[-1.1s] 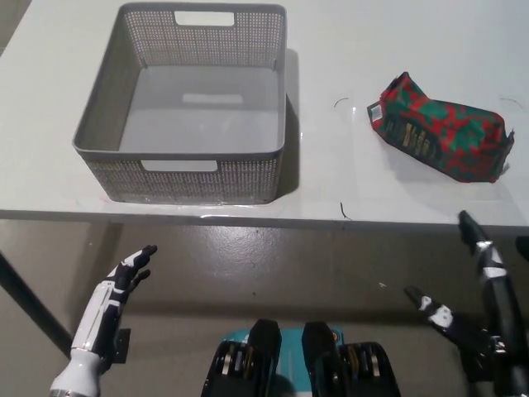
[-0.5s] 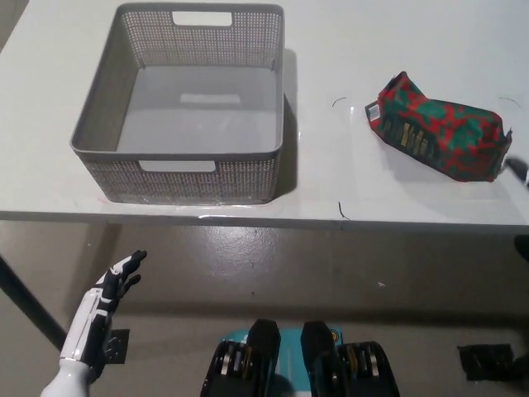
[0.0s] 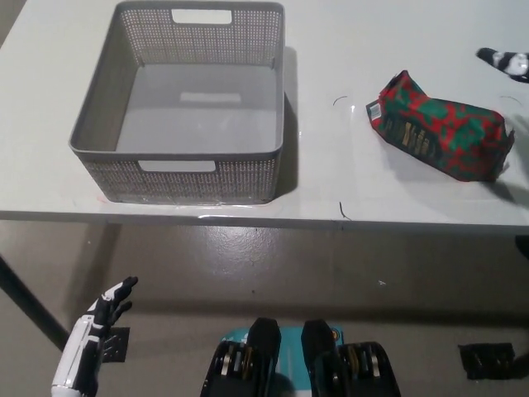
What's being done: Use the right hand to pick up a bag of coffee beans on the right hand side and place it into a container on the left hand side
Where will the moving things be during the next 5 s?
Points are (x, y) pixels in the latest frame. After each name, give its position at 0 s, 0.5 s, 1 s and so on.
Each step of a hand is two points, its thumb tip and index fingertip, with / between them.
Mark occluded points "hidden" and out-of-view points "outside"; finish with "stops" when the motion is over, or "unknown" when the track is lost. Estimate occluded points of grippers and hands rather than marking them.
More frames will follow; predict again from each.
red and green coffee bag: (441, 132) (441, 132) (441, 132) (441, 132) (442, 133) (443, 132) (443, 131) (438, 127) (431, 121) (416, 106) (402, 31)
left robot hand: (131, 304)/(136, 280) (127, 311)/(131, 286) (118, 317)/(121, 292) (109, 325)/(111, 301) (100, 336)/(101, 313) (91, 346)/(89, 324) (74, 355)/(70, 334) (64, 358)/(59, 338) (61, 358)/(55, 337) stops
right robot hand: (478, 53)/(527, 0) (431, 64)/(459, 0) (423, 90)/(432, 32) (421, 123)/(425, 71) (423, 150)/(424, 95) (430, 160)/(428, 92) (434, 166)/(435, 101) (433, 161)/(437, 105) (431, 146)/(435, 98) (421, 124)/(425, 74) (408, 51)/(417, 0)

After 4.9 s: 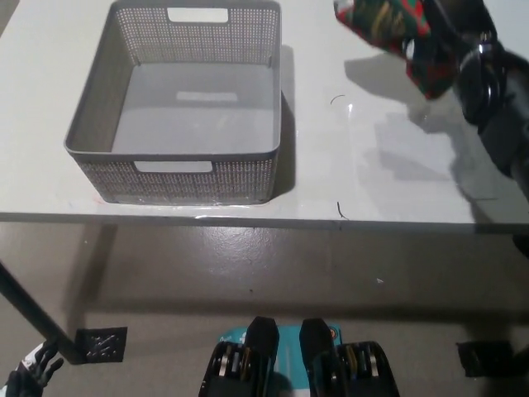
red and green coffee bag: (402, 31) hidden hidden (212, 4) (211, 112) (203, 108) stops
left robot hand: (62, 361)/(55, 341) (63, 366)/(57, 345) (69, 361)/(65, 341) (71, 358)/(69, 336) (70, 352)/(69, 329) (73, 348)/(73, 325) (73, 349)/(73, 326) (84, 346)/(84, 323) (116, 324)/(118, 302) (164, 286)/(168, 264) (180, 273)/(186, 252)
right robot hand: (408, 51)/(417, 0) outside outside (168, 0)/(198, 0) (188, 12)/(211, 0) (215, 3)/(244, 0) outside (373, 76)/(419, 42) (389, 223)/(444, 143) (398, 308)/(455, 239) (401, 340)/(457, 277)

